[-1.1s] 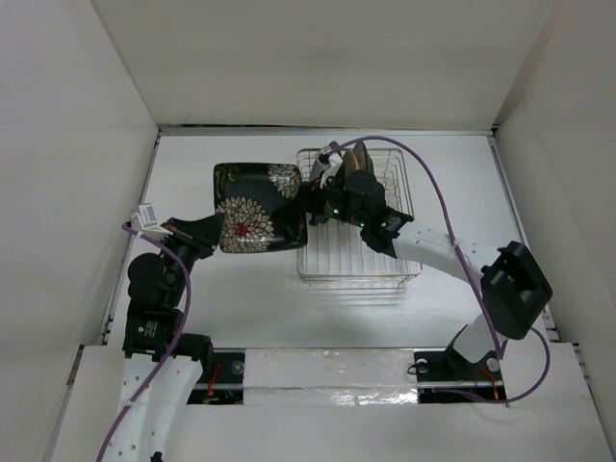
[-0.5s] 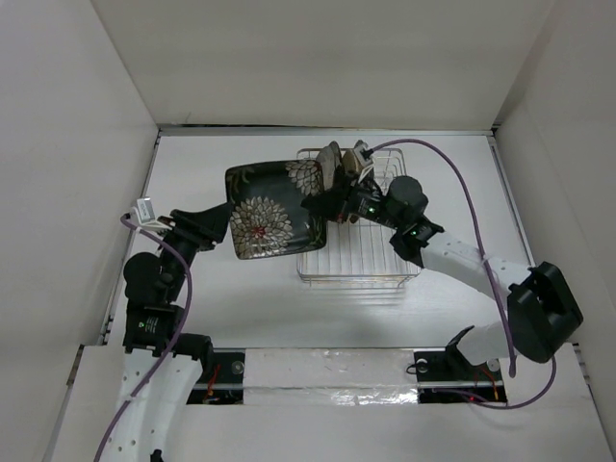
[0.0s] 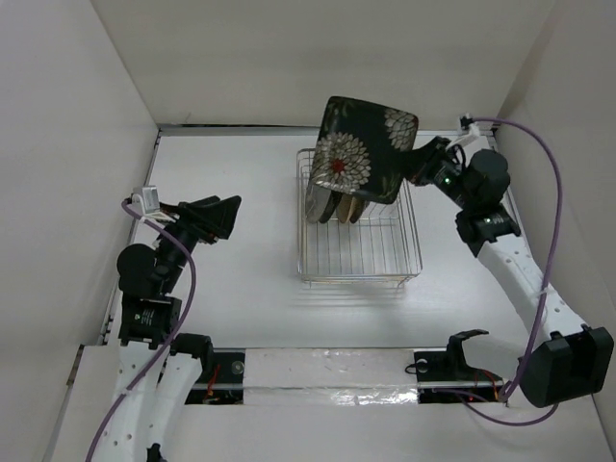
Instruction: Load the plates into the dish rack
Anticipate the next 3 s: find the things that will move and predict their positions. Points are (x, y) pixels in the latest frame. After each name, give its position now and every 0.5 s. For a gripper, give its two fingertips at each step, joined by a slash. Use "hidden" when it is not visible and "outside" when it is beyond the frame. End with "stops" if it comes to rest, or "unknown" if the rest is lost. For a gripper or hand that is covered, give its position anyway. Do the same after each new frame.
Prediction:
black square floral plate: (364, 149) (444, 155) (436, 166) (413, 174) (394, 180) (386, 184) (384, 185)
robot's left gripper: (218, 195)/(238, 195) (243, 210)/(267, 219) (250, 218)/(274, 229) (248, 218)/(272, 230) (248, 218)/(272, 230) (247, 218)/(271, 230) (242, 218)/(268, 227)
robot's right gripper: (390, 152)/(391, 152) (473, 155)/(475, 156) (435, 165)/(437, 165) (423, 165)/(426, 165) (410, 170)/(412, 170) (399, 172)/(403, 171) (384, 164)/(402, 163)

